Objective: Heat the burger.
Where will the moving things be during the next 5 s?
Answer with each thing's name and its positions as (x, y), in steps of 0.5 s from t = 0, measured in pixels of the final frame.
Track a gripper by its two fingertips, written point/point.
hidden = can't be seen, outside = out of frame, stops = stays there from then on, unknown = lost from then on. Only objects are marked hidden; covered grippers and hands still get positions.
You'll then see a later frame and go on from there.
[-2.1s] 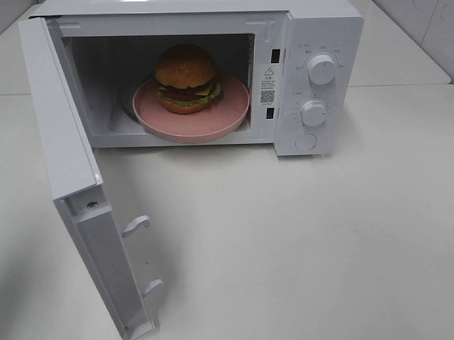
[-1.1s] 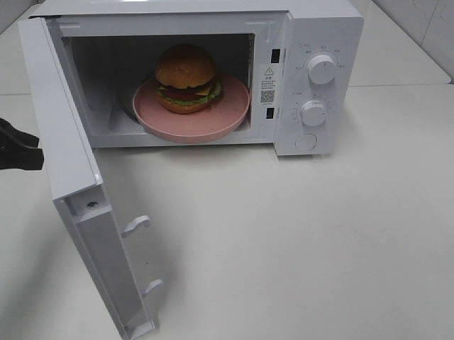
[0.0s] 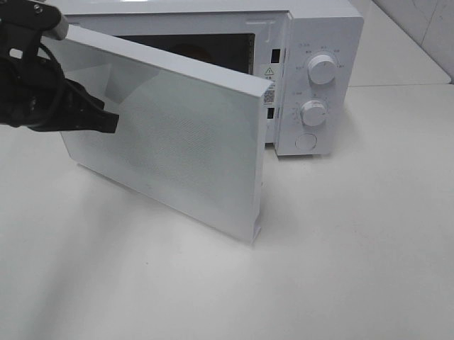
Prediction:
white microwave door: (162, 127) (167, 97) (165, 89) (164, 88) stops
left gripper: (99, 103)/(104, 107) (124, 71)/(129, 75) (158, 67)/(164, 72) (200, 69)/(207, 73) (208, 70)/(214, 74) (179, 90)/(186, 91) (151, 110)/(158, 109) (101, 105)/(109, 101) outside outside outside

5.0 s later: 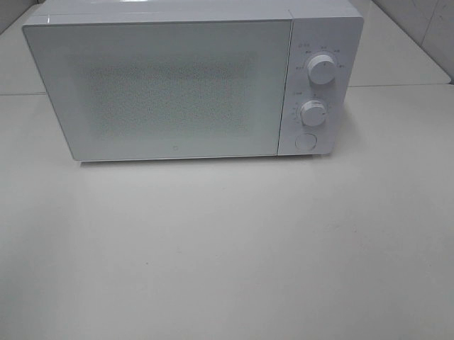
right gripper: outside outside outside outside outside outside outside outside outside (358, 72)/(400, 67) (314, 102)/(354, 97)

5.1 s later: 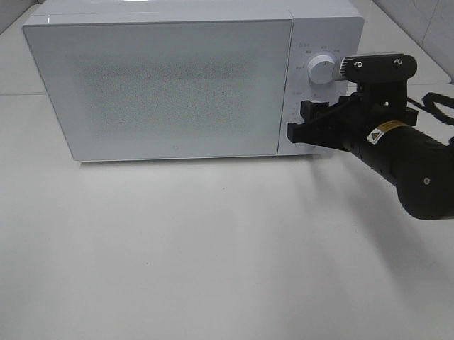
right gripper: (305, 108)/(345, 103) (299, 111)/(337, 108) (301, 115)/(334, 113) (302, 115)/(331, 112) (302, 115)/(328, 112) (308, 108)/(321, 121) (312, 103)/(314, 128) (312, 104)/(312, 135) (309, 105)/(310, 145) (294, 114)/(317, 149) (292, 158)/(328, 159)

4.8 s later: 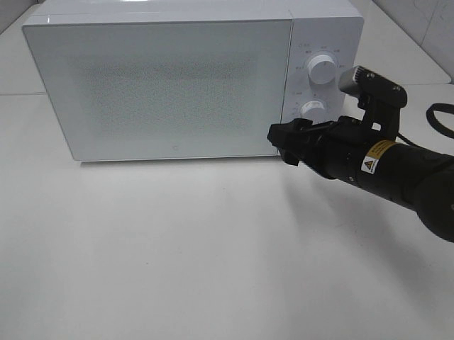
right gripper: (285, 153)/(319, 157) (303, 166)/(340, 162) (338, 142)/(377, 132) outside outside outside outside outside outside outside outside

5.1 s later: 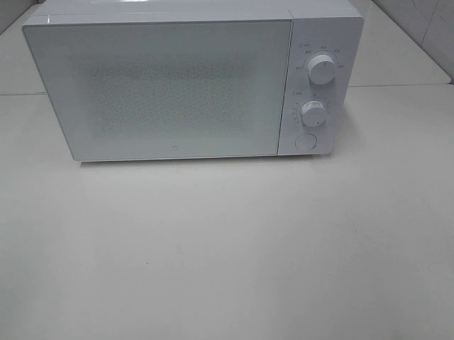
white microwave door: (162, 85) (162, 85) (162, 85) (162, 85) (162, 85) (162, 85) (162, 85) (162, 85) (162, 86) (162, 86) (152, 123)
right gripper: outside outside outside (447, 113)/(453, 113) (391, 125)/(397, 125) (336, 139)/(341, 140) (308, 142)/(312, 144) (302, 140)/(305, 143) (300, 140)/(303, 144) stops

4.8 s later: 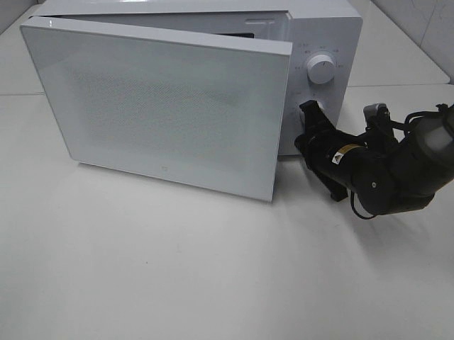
white microwave door: (165, 106) (132, 149) (109, 162) (104, 164) stops
right gripper: (298, 140)/(301, 144) (298, 141)/(301, 145) (317, 146)/(321, 149) (331, 151)/(336, 152) (344, 188)/(351, 189) (324, 182)/(333, 186) (294, 159)/(306, 166) (265, 136)/(279, 147) (223, 120)/(232, 135) (199, 107)/(203, 127) (197, 101)/(198, 122)

